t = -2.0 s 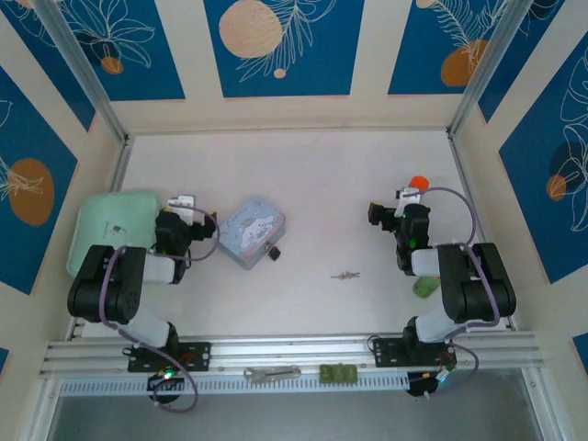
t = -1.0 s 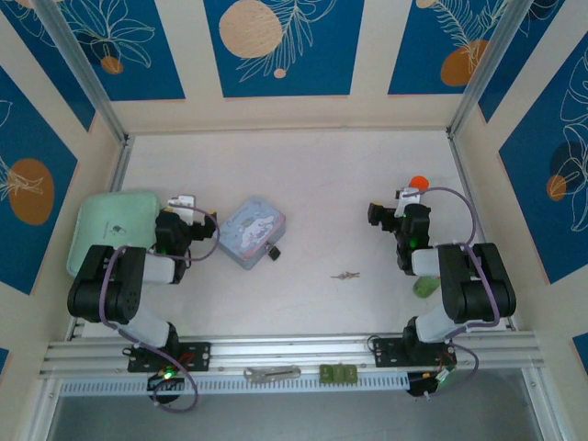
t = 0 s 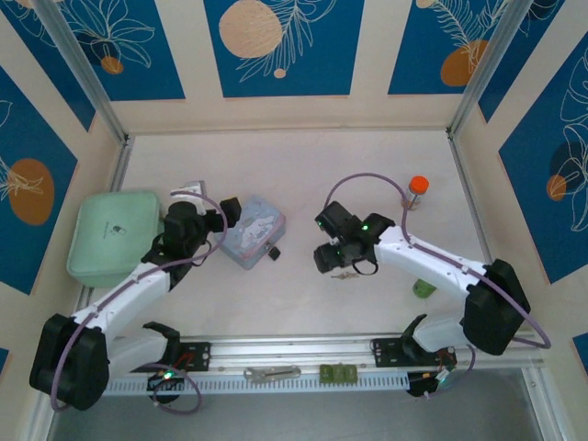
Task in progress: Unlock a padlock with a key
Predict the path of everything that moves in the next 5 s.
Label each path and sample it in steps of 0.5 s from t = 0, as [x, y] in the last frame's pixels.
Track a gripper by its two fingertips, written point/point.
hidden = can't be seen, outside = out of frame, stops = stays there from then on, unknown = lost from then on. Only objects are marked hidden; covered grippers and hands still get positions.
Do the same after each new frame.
small metal keys on ring: [345, 276] [345, 276] [345, 277] hidden hidden hidden [345, 280] [339, 291] [338, 279] [327, 241] [320, 228]
left gripper: [235, 200]/[201, 201] [234, 198]/[203, 202] [232, 196]/[203, 201] [231, 194]/[202, 201] [229, 193]/[201, 200] [226, 192]/[199, 199] [223, 190]/[197, 198] [224, 190]/[198, 199] [231, 193]/[206, 202] [269, 207]/[249, 215] [307, 218]/[299, 223]
right gripper: [323, 266]/[333, 245] [331, 280]/[342, 264] [333, 278]/[342, 269] [334, 284]/[343, 273] [334, 284]/[342, 275] [334, 283]/[341, 276] [334, 281]/[340, 277] [335, 287]/[338, 284] [334, 275]/[338, 273] [324, 237]/[326, 236] [319, 219]/[320, 222]

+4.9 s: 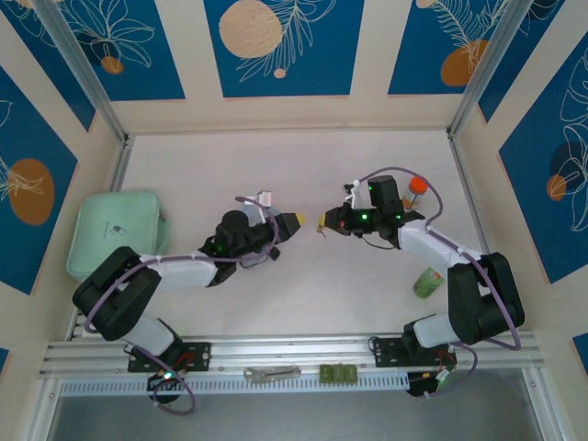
small metal keys on ring: [321, 229] [319, 223] [318, 221] [318, 221] [318, 220] [319, 219] [318, 218] [317, 217] [317, 215] [317, 218] [316, 220]
left gripper: [304, 218]/[296, 223] [320, 219]/[312, 223] [320, 224]/[315, 226] [318, 223]/[316, 225] [318, 221]/[316, 223] [318, 219]/[316, 221] [318, 217]/[316, 219] [318, 216]/[316, 218] [317, 216]/[315, 218] [313, 202]/[305, 209] [317, 206]/[309, 212]
right gripper: [319, 220]/[320, 223] [318, 214]/[319, 217] [317, 213]/[318, 216] [316, 213]/[317, 215] [319, 210]/[321, 214] [323, 206]/[327, 212] [321, 209]/[325, 214] [318, 214]/[322, 218] stops

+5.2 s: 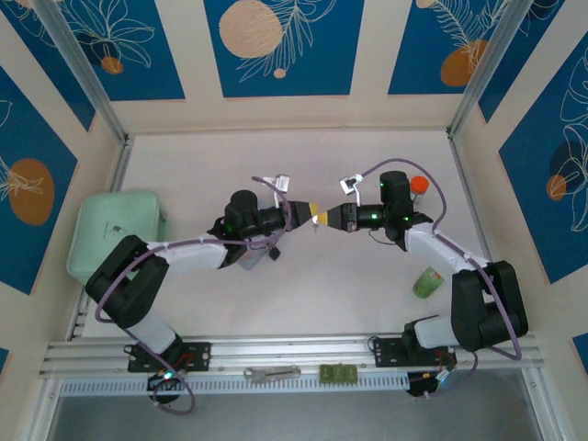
small metal keys on ring: [315, 220] [314, 218] [313, 214] [314, 215] [310, 213] [321, 228] [322, 245] [322, 243] [316, 238] stops
light blue tin box: [251, 232] [251, 232] [251, 232] [251, 232] [251, 232] [251, 232] [250, 231] [252, 210] stops
left gripper: [318, 208]/[311, 213] [314, 204]/[311, 207] [312, 199]/[311, 202] [313, 198]/[311, 201] [311, 198]/[310, 201] [297, 221]/[287, 226] [286, 254]/[272, 251] [279, 230]/[266, 231] [273, 236]/[259, 233] [274, 234]/[262, 232] [279, 230]/[268, 229]
right gripper: [317, 218]/[318, 220] [317, 216]/[318, 218] [314, 212]/[315, 214] [312, 212]/[313, 214] [311, 211]/[311, 214] [320, 227]/[321, 229] [321, 244]/[322, 246] [322, 242]/[322, 243] [315, 237]/[316, 239] stops

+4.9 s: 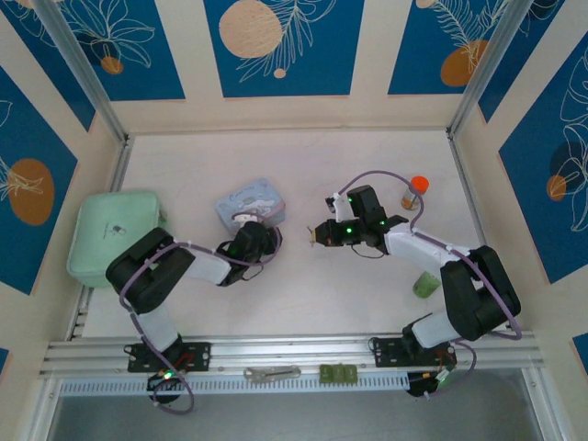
small metal keys on ring: [312, 236] [313, 235] [307, 243] [304, 245] [303, 242] [302, 240] [302, 238] [301, 237] [301, 235] [301, 232] [300, 228]
light blue tin box: [251, 209] [252, 208] [264, 209] [276, 206] [280, 205] [284, 204] [285, 203] [288, 203] [290, 202] [291, 200] [293, 198]
left gripper: [279, 231]/[267, 230] [277, 230]/[271, 229] [285, 232]/[281, 230] [294, 226]/[290, 226] [296, 224]/[291, 225] [298, 221]/[293, 224] [298, 221]/[294, 223] [299, 220]/[295, 223] [299, 218]/[295, 221] [298, 216]/[294, 219] [298, 213]/[293, 216]
right gripper: [311, 235]/[312, 237] [313, 234]/[314, 236] [307, 241]/[308, 243] [305, 243]/[306, 245] [305, 240]/[305, 242] [304, 238]/[305, 240] [303, 236]/[304, 238] [303, 235]/[304, 237] [303, 233]/[304, 235] [302, 230]/[303, 232] [301, 227]/[302, 229]

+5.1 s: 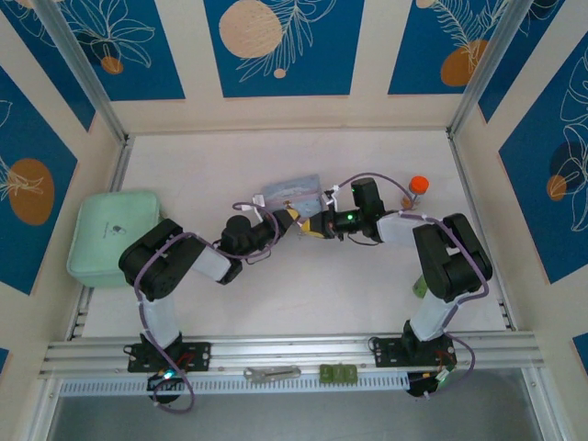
small metal keys on ring: [300, 228] [303, 226] [306, 224] [308, 219] [306, 220] [304, 221] [305, 220] [305, 220] [302, 214] stops
small black padlock: [293, 214] [297, 213] [300, 211] [302, 208] [301, 210] [300, 211] [300, 210] [300, 209] [296, 203] stops
light blue tin box: [293, 198] [297, 196] [300, 195] [300, 191] [299, 194] [298, 195] [297, 193] [297, 192] [294, 184] [294, 182] [296, 186]
left gripper: [298, 212]/[293, 216] [301, 211]/[297, 215] [305, 210]/[300, 213] [308, 207]/[302, 209] [306, 209]/[301, 212] [305, 210]/[300, 213] [304, 209]/[300, 212] [304, 209]/[300, 211] [301, 202]/[296, 205] stops
right gripper: [301, 226]/[302, 229] [304, 224]/[305, 227] [306, 222]/[307, 225] [308, 215]/[309, 218] [306, 217]/[307, 220] [305, 218]/[305, 221] [305, 218]/[306, 221] [306, 218]/[307, 220] [303, 211]/[304, 214] stops

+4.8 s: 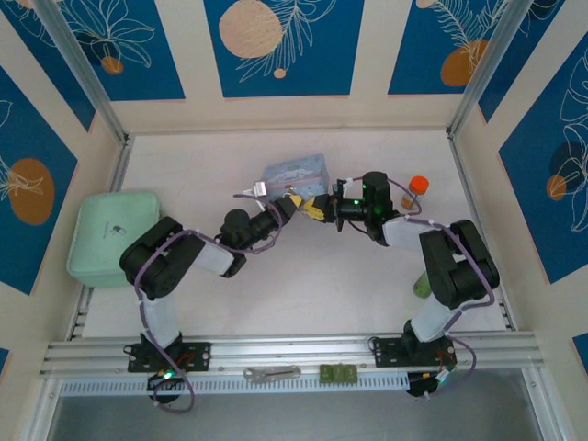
small metal keys on ring: [301, 209] [302, 219] [300, 219] [299, 217] [303, 225] [311, 243] [313, 251] [312, 253] [311, 254] [311, 254] hidden
small black padlock: [295, 199] [296, 209] [294, 208] [292, 206] [296, 215] [304, 233] [304, 242] [302, 245] hidden hidden hidden
light blue tin box: [296, 181] [296, 194] [292, 198] [289, 200] [292, 202] [301, 212] [304, 216] stops
left gripper: [300, 198]/[295, 201] [300, 208]/[296, 211] [299, 207]/[294, 210] [297, 205]/[292, 208] [302, 214]/[296, 217] [307, 232]/[303, 235] [306, 239]/[301, 244] [295, 236]/[284, 243] [278, 223]/[260, 229] [265, 219]/[241, 224] [263, 220]/[240, 226]
right gripper: [302, 207]/[303, 209] [302, 217]/[303, 219] [300, 216]/[301, 219] [298, 215]/[300, 217] [303, 222]/[305, 225] [314, 228]/[319, 238] [325, 231]/[333, 243] [323, 231]/[335, 239] [305, 244]/[315, 238] [291, 259]/[299, 242] [295, 265]/[307, 246]

